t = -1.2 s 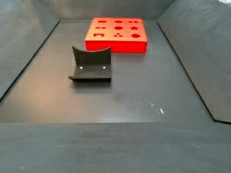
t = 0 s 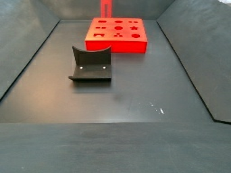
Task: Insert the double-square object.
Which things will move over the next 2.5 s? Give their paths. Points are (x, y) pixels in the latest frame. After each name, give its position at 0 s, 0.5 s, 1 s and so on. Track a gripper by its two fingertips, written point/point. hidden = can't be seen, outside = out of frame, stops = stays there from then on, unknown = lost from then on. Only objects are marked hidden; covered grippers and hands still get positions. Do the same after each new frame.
red double-square peg: (106, 7) (104, 9) (102, 11) (101, 13) (100, 16) (98, 18)
robot gripper: outside outside outside (94, 9)/(107, 10) (93, 12)/(106, 12) (91, 14)/(104, 14)

